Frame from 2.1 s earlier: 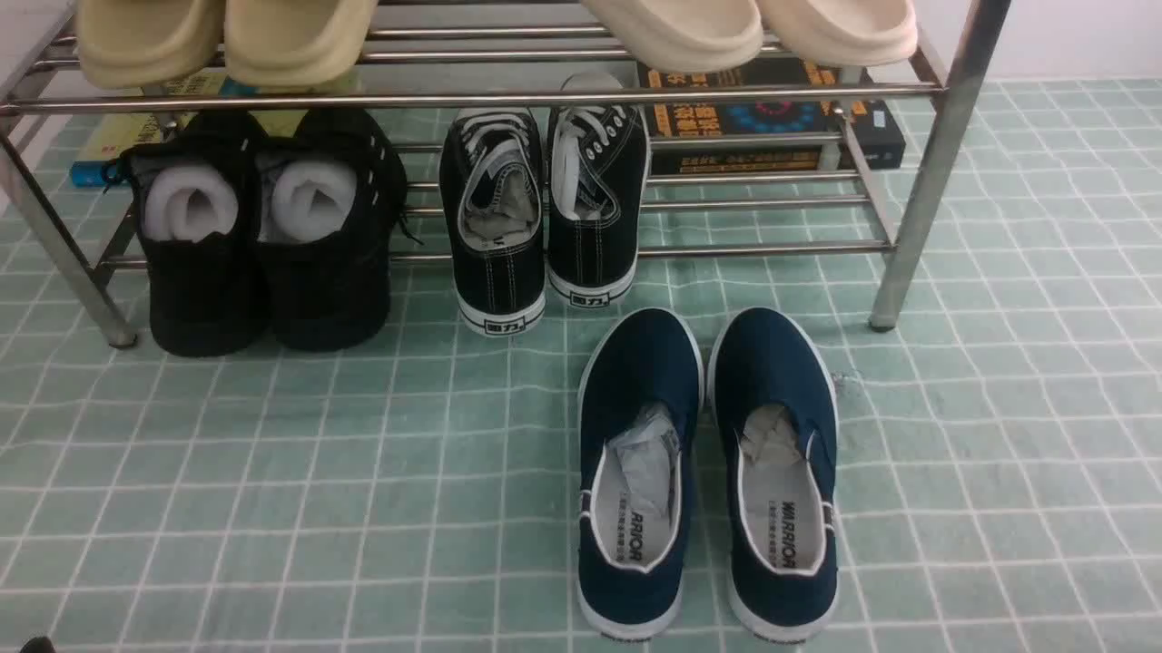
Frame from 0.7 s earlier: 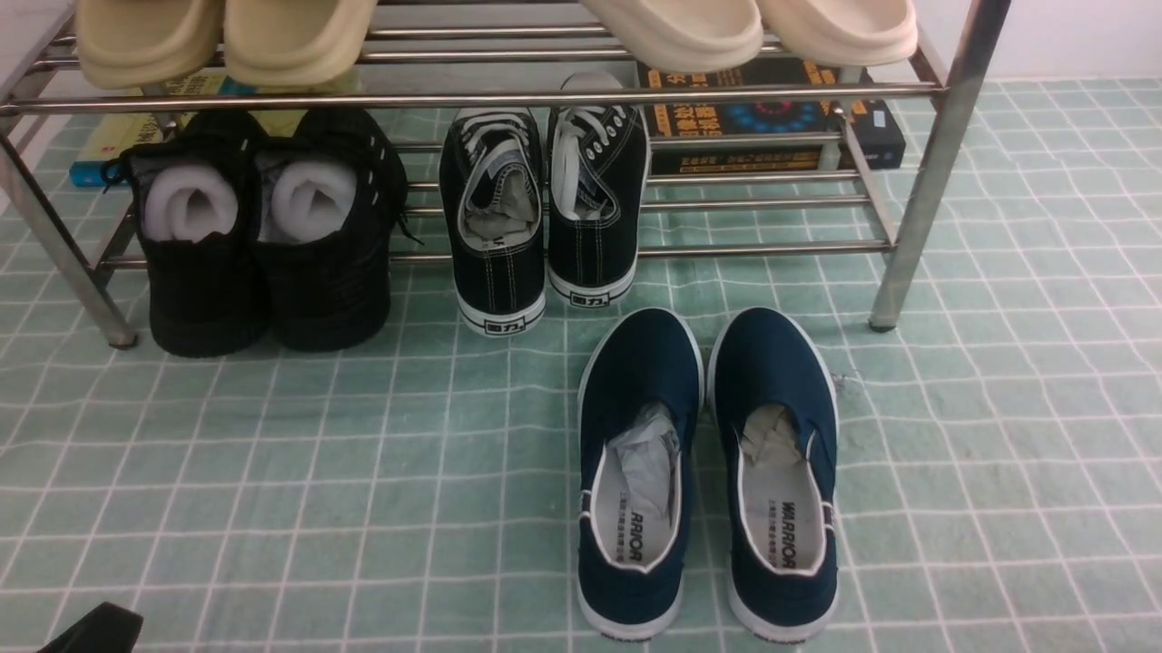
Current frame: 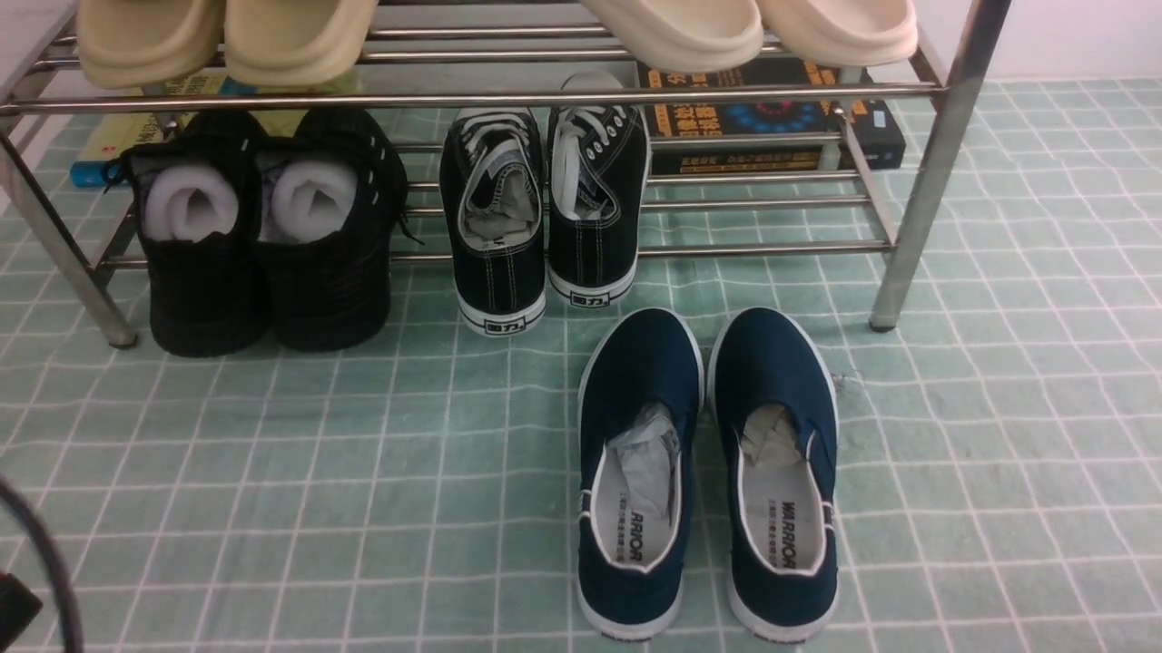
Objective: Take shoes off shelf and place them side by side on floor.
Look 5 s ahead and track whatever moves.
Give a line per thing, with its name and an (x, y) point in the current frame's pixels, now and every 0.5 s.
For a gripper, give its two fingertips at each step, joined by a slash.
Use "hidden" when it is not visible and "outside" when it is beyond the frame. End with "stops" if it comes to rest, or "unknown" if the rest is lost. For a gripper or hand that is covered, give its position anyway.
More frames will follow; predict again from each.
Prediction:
black canvas sneaker with white laces: (494, 214) (494, 214) (494, 214) (493, 215) (488, 217) (425, 311) (365, 489) (307, 490) (342, 488) stops
robot's left gripper: outside (221, 361)/(241, 355) (433, 225)/(491, 212) (443, 232)/(494, 218) (458, 237)/(459, 237) (295, 222)/(298, 222) (292, 507)/(294, 506) (229, 480)/(231, 479) (285, 484)/(305, 476) (207, 373)/(249, 359) (459, 266)/(467, 264)

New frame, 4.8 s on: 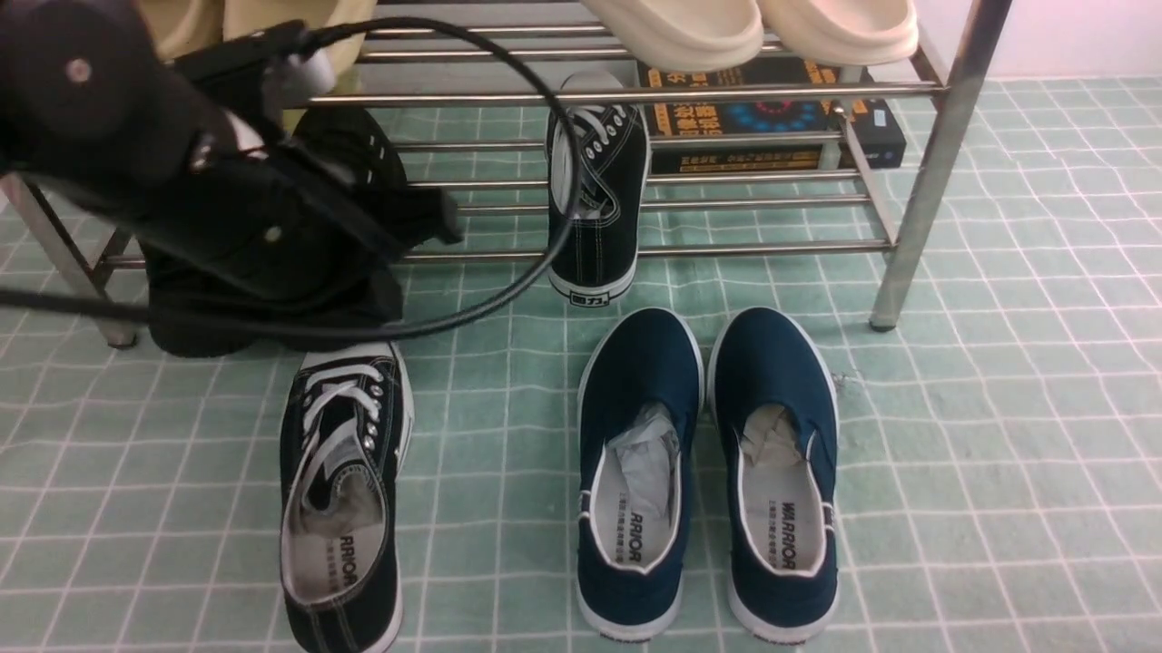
black canvas sneaker with white laces: (596, 192) (596, 192) (596, 192) (543, 273) (491, 354) (472, 410) (503, 428) (504, 436) (500, 440) (506, 449) (510, 460)
robot's left gripper: (394, 303)/(395, 303) (518, 211)/(563, 197) (552, 206)/(593, 193) (559, 213)/(560, 213) (468, 220)/(469, 220) (442, 358)/(444, 358) (483, 420)/(489, 416) (458, 363)/(504, 347) (434, 396)/(485, 383) (448, 454)/(509, 438) (491, 495)/(548, 479)

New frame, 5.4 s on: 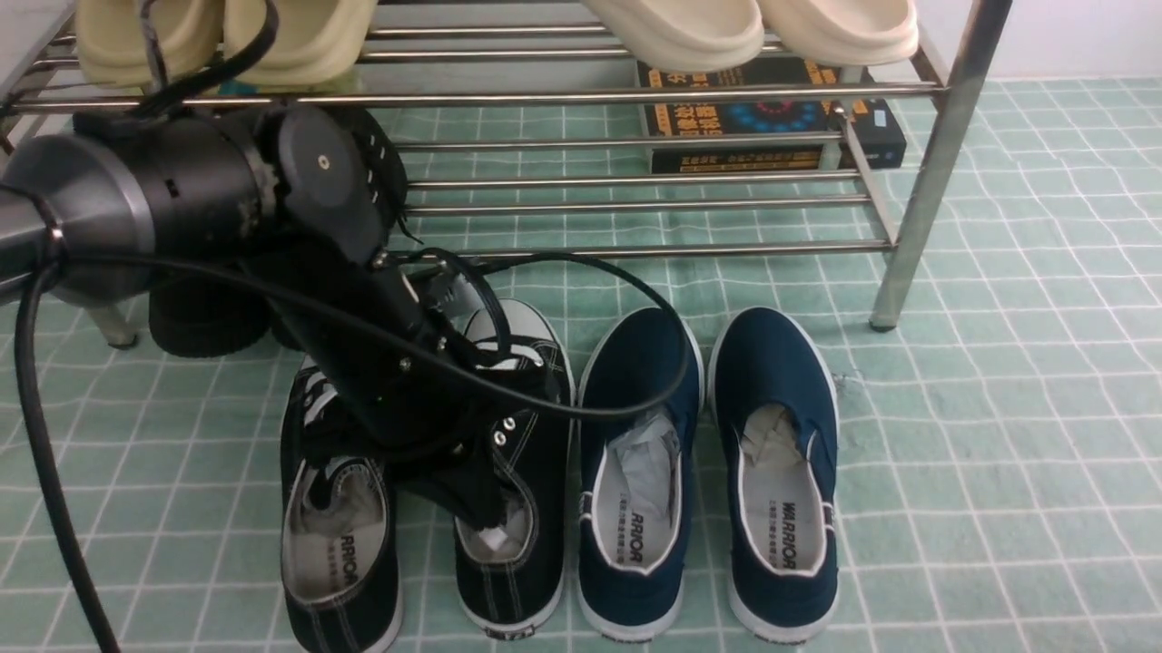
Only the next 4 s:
robot's left gripper: (499, 529)/(500, 529) (380, 371)/(380, 371) (131, 463)/(131, 463) (130, 526)/(131, 527) (161, 595)/(165, 596) (0, 622)/(8, 621) outside stops

